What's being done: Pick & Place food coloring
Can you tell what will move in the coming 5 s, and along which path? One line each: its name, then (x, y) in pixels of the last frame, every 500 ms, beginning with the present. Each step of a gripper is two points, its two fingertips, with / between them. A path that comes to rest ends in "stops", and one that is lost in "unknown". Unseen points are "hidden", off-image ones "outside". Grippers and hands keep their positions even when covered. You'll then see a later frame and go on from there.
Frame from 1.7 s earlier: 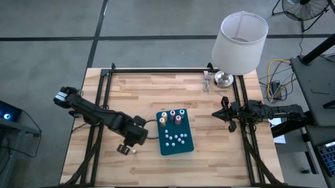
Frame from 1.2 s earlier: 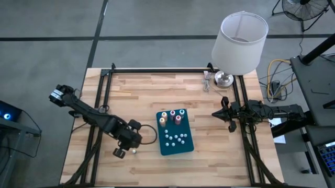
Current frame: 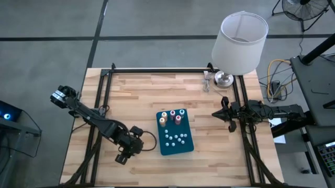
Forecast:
robot's left gripper: (139, 149)/(136, 156) (139, 152)/(135, 158) (137, 150)/(134, 156) (138, 150)/(135, 156) (138, 151)/(136, 156) (137, 152)/(137, 154) (142, 151)/(141, 153) (153, 138)/(152, 139) (161, 129)/(160, 131) (171, 127)/(171, 129) (173, 129)/(172, 130)

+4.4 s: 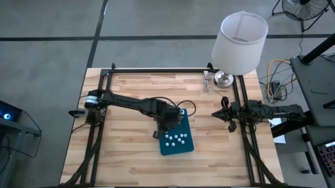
robot's left gripper: (170, 127)/(169, 128) (173, 129)/(172, 130) (175, 129)/(173, 130) (176, 130)/(175, 132) (174, 131)/(173, 132) (175, 131)/(174, 132) (174, 132)/(173, 133) (174, 130)/(173, 131) (173, 127)/(171, 128) (175, 126)/(174, 127) (177, 130)/(176, 131)

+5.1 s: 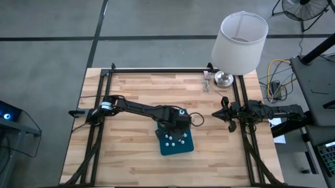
robot's left gripper: (178, 131)/(176, 132) (176, 133)/(174, 134) (173, 134)/(171, 134) (175, 134)/(172, 135) (175, 133)/(172, 134) (175, 132)/(172, 134) (176, 130)/(174, 132) (175, 126)/(173, 128) (168, 123)/(166, 125) (156, 120)/(156, 120) (150, 115)/(150, 115)

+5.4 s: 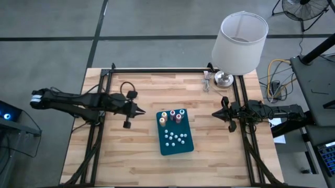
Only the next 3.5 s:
robot's left gripper: (146, 112)/(146, 112) (140, 109)/(140, 109) (136, 111)/(136, 111) (132, 110)/(132, 110) (133, 115)/(133, 115) stops

